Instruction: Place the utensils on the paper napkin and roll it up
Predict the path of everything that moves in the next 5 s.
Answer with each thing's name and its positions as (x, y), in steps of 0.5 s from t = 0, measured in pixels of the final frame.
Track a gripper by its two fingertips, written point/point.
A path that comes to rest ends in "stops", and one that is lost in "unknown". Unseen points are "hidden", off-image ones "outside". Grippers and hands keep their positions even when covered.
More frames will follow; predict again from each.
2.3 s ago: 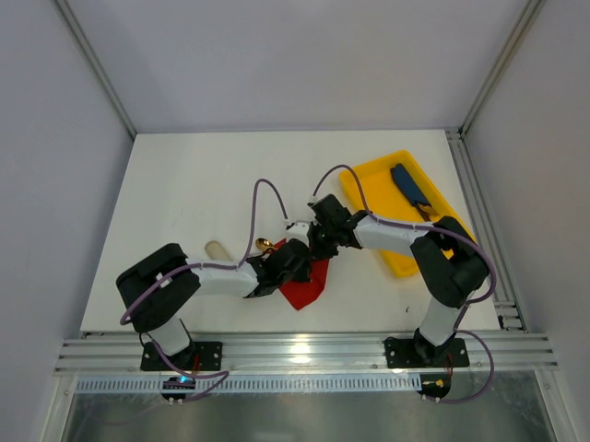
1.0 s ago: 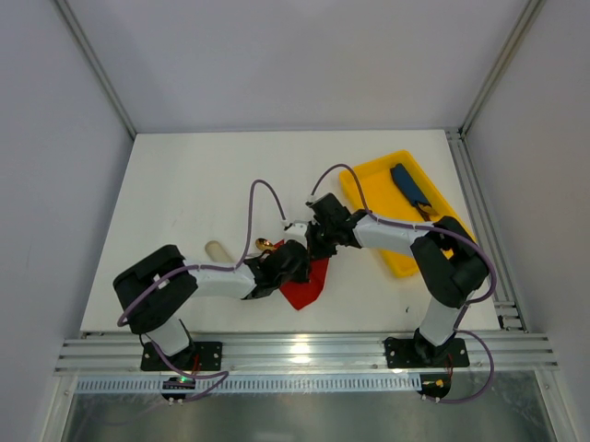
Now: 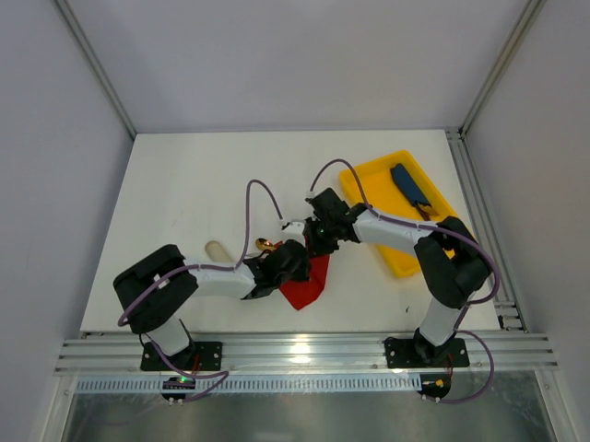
robot's right gripper: (307, 257)/(310, 257) (315, 260)/(315, 260) (316, 266)/(316, 266) (315, 266)/(315, 266) (315, 266)/(315, 266) (317, 255)/(317, 255) (321, 253)/(321, 253) (323, 256)/(323, 256) (324, 257)/(324, 257) (324, 251)/(325, 251) (314, 219)/(316, 218)

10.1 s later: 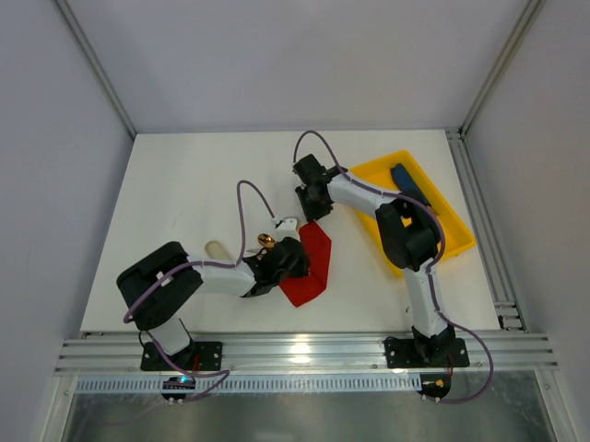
robot's right gripper: (310, 221)/(316, 219) (307, 221)/(314, 219) (307, 222)/(313, 220) (309, 224)/(314, 222) (311, 224)/(312, 223) (312, 225)/(312, 225) (308, 223)/(308, 223) (304, 221)/(304, 221) (306, 236)/(306, 236) (303, 237)/(303, 237) (301, 243)/(301, 243)

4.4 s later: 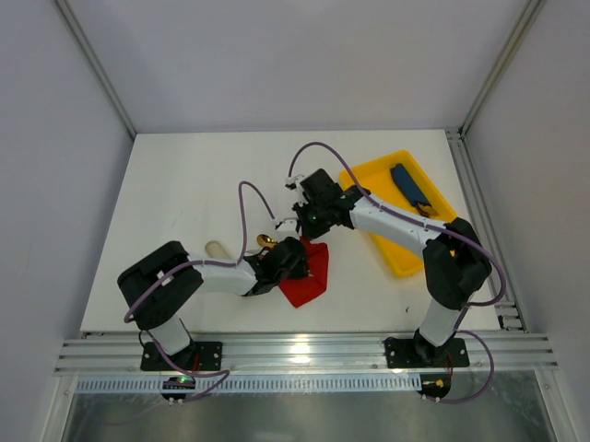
robot's left gripper: (307, 265)/(307, 265) (302, 266)/(302, 266) (298, 268)/(298, 268) (295, 267)/(295, 267) (294, 278)/(294, 278) (290, 278)/(290, 278) (291, 277)/(291, 277) stops
robot's right gripper: (304, 237)/(304, 237) (302, 242)/(302, 242) (301, 250)/(301, 250) (296, 253)/(296, 253) (295, 257)/(295, 257) (295, 261)/(295, 261) (295, 260)/(295, 260) (295, 259)/(295, 259) stops

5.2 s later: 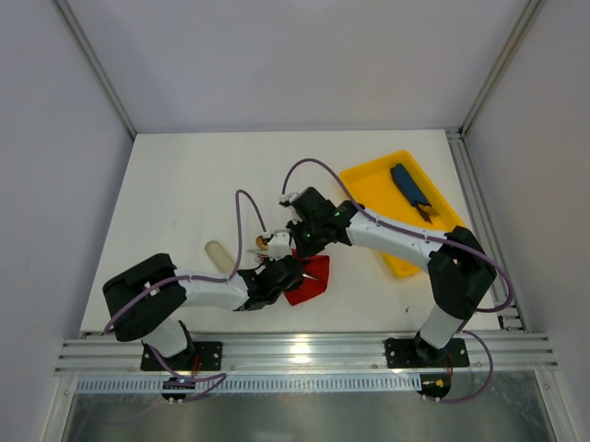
robot's left gripper: (294, 273)/(294, 273) (296, 273)/(296, 273) (297, 274)/(297, 274) (298, 274)/(298, 274) (299, 275)/(299, 275) (299, 275)/(299, 275) (298, 273)/(298, 273) (298, 270)/(298, 270) (296, 271)/(296, 271) (284, 261)/(284, 261) (269, 264)/(269, 264)
robot's right gripper: (298, 257)/(298, 257) (299, 257)/(299, 257) (299, 257)/(299, 257) (299, 257)/(299, 257) (298, 258)/(298, 258) (298, 259)/(298, 259) (295, 260)/(295, 260) (294, 260)/(294, 260) (293, 260)/(293, 260) (291, 263)/(291, 263) (294, 271)/(294, 271)

